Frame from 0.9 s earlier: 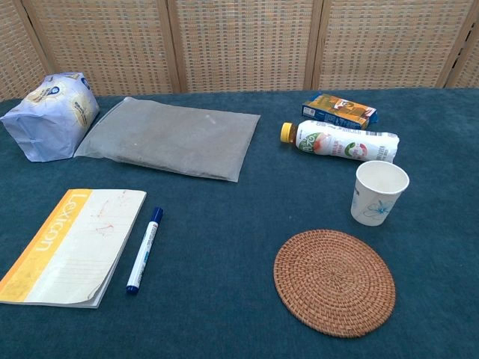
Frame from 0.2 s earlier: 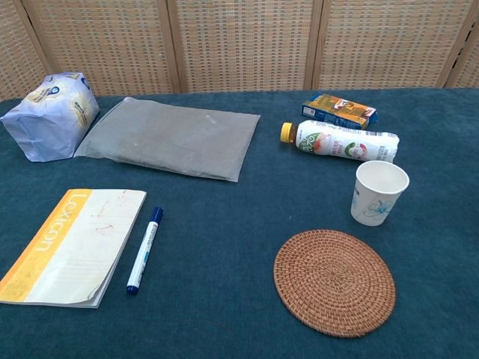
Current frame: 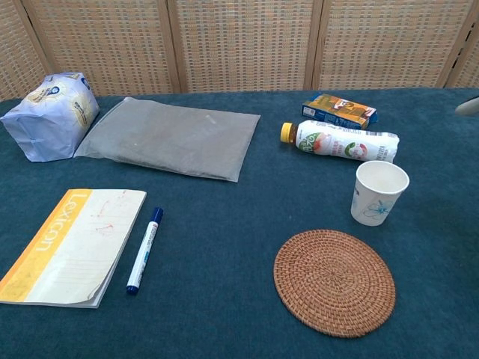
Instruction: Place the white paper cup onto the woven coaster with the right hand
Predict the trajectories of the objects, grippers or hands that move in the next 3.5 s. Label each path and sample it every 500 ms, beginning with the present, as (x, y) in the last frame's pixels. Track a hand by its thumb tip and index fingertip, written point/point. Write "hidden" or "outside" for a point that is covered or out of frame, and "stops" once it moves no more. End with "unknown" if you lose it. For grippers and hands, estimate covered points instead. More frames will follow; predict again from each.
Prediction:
white paper cup: (378, 192) (378, 192) (379, 193) (354, 203) (341, 224) (344, 248) (332, 251) (332, 251)
robot hand: (478, 194)/(457, 111) (418, 214)/(357, 155) (387, 206)/(356, 174) (364, 216)/(329, 180) (350, 238)/(312, 200) (354, 264)/(315, 226) (357, 267)/(286, 203) (435, 194)/(350, 103)

